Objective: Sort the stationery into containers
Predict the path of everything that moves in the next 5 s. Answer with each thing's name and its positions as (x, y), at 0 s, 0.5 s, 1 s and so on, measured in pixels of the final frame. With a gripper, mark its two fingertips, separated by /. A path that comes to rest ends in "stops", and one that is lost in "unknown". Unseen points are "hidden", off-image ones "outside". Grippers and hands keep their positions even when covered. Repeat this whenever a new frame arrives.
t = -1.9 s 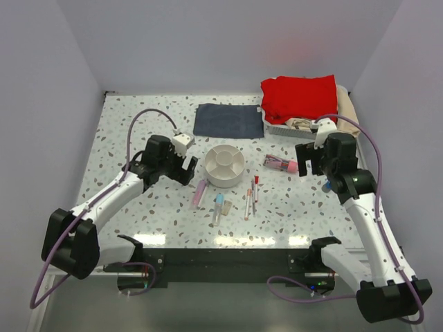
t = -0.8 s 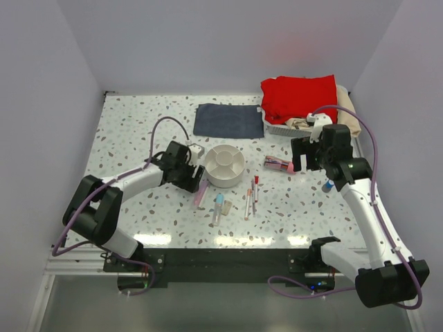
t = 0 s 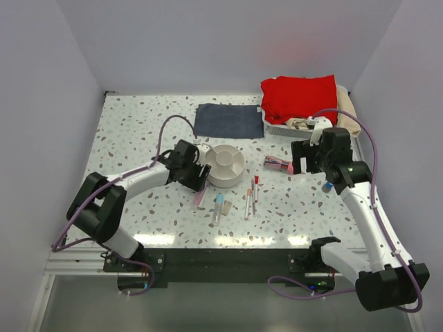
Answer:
pink highlighter: (199, 195) (199, 195) (193, 192) (196, 160) (217, 136) (229, 129) (230, 138) (229, 147) (231, 154) stops
robot's left gripper: (191, 181)/(204, 188) (192, 183)/(205, 190) (199, 186)/(201, 187) (201, 151)/(204, 153) (224, 128)/(227, 131) (234, 122)/(236, 125) (234, 128)/(237, 131) (221, 125)/(230, 134) (197, 149)/(205, 153) (198, 181)/(208, 184) (205, 194)/(215, 197)
robot's right gripper: (294, 163)/(319, 158) (294, 165)/(319, 160) (294, 165)/(319, 160) (293, 163)/(317, 158) (295, 157)/(319, 152) (301, 157)/(326, 153) (301, 157)/(326, 153) (299, 158)/(324, 154) (298, 162)/(322, 160) (296, 163)/(319, 166) (293, 157)/(316, 162)

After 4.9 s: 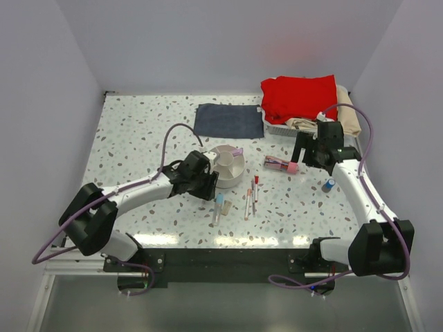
blue-capped highlighter: (218, 209) (219, 209) (219, 209) (218, 202) (223, 174) (231, 128) (235, 126) (232, 134) (228, 147) stops
robot's left gripper: (204, 192)/(214, 196) (210, 198)/(219, 202) (215, 200)/(223, 205) (218, 203)/(222, 205) (227, 171)/(230, 175) (232, 123)/(236, 126) (238, 119)/(241, 122) (233, 128)/(236, 131) (224, 134)/(233, 142) (187, 118)/(204, 126) (188, 158)/(188, 158)
robot's right gripper: (293, 158)/(316, 163) (293, 155)/(315, 160) (292, 160)/(315, 165) (294, 160)/(316, 165) (298, 150)/(322, 153) (305, 148)/(330, 150) (311, 149)/(336, 152) (308, 151)/(333, 153) (290, 156)/(312, 159) (257, 180)/(275, 180) (253, 180)/(267, 181)

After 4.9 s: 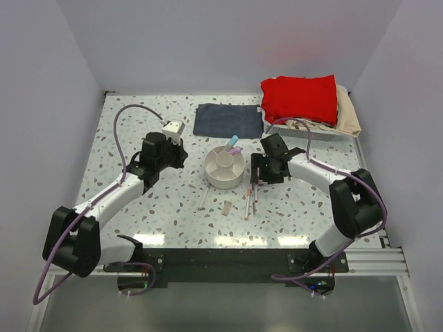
red-capped marker: (256, 189) (258, 189) (261, 192) (262, 164) (250, 146) (239, 150) (237, 154) (238, 161) stops
robot's left gripper: (187, 154)/(187, 154) (191, 159)/(191, 159) (191, 161)/(191, 161) (193, 169)/(193, 169) (191, 167)/(191, 167) (181, 164)/(196, 171) (180, 167)/(197, 173) (186, 173)/(200, 179) (199, 181)/(207, 184) (199, 184)/(207, 186) (195, 186)/(205, 189)
robot's right gripper: (251, 181)/(267, 182) (254, 178)/(263, 179) (260, 179)/(260, 179) (262, 143)/(262, 143) (248, 132)/(249, 131) (235, 136)/(235, 135) (234, 140)/(234, 140) (237, 142)/(248, 137) (269, 129)/(282, 126) (289, 125)/(303, 124) (289, 132)/(303, 130)

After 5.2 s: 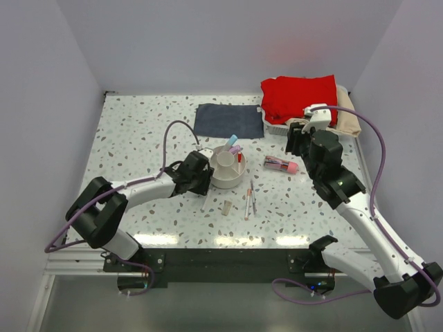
white pen with grey cap: (207, 198) (207, 198) (209, 197) (216, 185) (244, 153) (253, 141) (249, 145) (245, 154) stops
robot's left gripper: (199, 185)/(208, 189) (205, 189)/(213, 192) (214, 192)/(214, 192) (210, 197)/(210, 197) (252, 141)/(252, 141) (259, 137)/(259, 138) (253, 139)/(254, 139) (248, 145)/(251, 150) (224, 112)/(237, 127) (140, 141)/(164, 143) (131, 150)/(157, 150)
robot's right gripper: (289, 132)/(302, 130) (290, 134)/(303, 133) (292, 136)/(306, 135) (291, 128)/(303, 126) (297, 127)/(309, 125) (299, 130)/(311, 129) (298, 133)/(310, 131) (296, 134)/(309, 133) (280, 149)/(293, 147) (253, 180)/(265, 180) (251, 184)/(261, 184)

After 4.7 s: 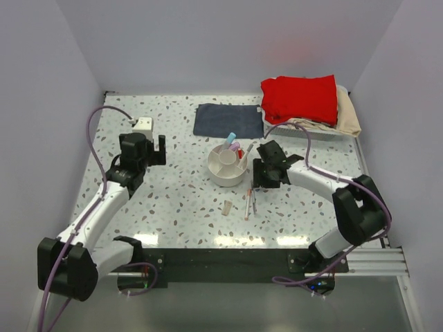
thin purple pen: (253, 196) (251, 196) (251, 196) (257, 199) (259, 171) (246, 145) (237, 142) (236, 149) (235, 153) stops
robot's left gripper: (136, 150)/(161, 151) (134, 154)/(158, 155) (134, 155)/(158, 155) (134, 155)/(158, 154) (150, 152)/(171, 154) (160, 149)/(178, 157) (155, 152)/(174, 160) (154, 152)/(172, 160) (150, 149)/(170, 156) (146, 153)/(166, 158) (146, 159)/(166, 163)
robot's right gripper: (254, 186)/(264, 186) (247, 182)/(257, 182) (249, 184)/(256, 185) (255, 185)/(255, 185) (259, 153)/(260, 153) (241, 129)/(241, 129) (232, 129)/(232, 129) (229, 139)/(235, 136) (244, 159)/(254, 156) (247, 191)/(256, 192) (243, 193)/(253, 194)

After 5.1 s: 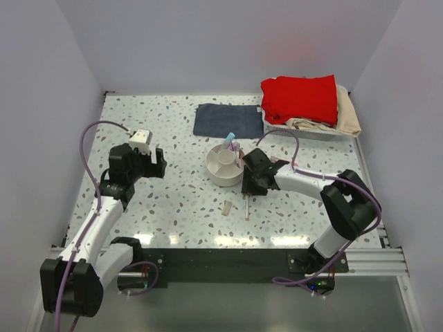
orange-capped marker: (248, 204) (251, 197) (260, 179) (248, 152) (239, 144) (238, 152) (238, 156) stops
robot's left gripper: (145, 159)/(166, 162) (143, 158)/(164, 161) (146, 156)/(166, 158) (148, 147)/(168, 152) (146, 146)/(167, 153) (147, 147)/(167, 153) (146, 145)/(166, 151) (155, 150)/(174, 159) (156, 157)/(175, 167) stops
robot's right gripper: (243, 192)/(252, 193) (251, 193)/(252, 193) (263, 174)/(263, 174) (244, 137)/(244, 137) (235, 131)/(236, 130) (232, 135)/(238, 133) (236, 146)/(243, 141) (244, 189)/(247, 175) (241, 219)/(231, 207) (231, 213)/(221, 206) (229, 210)/(226, 209)

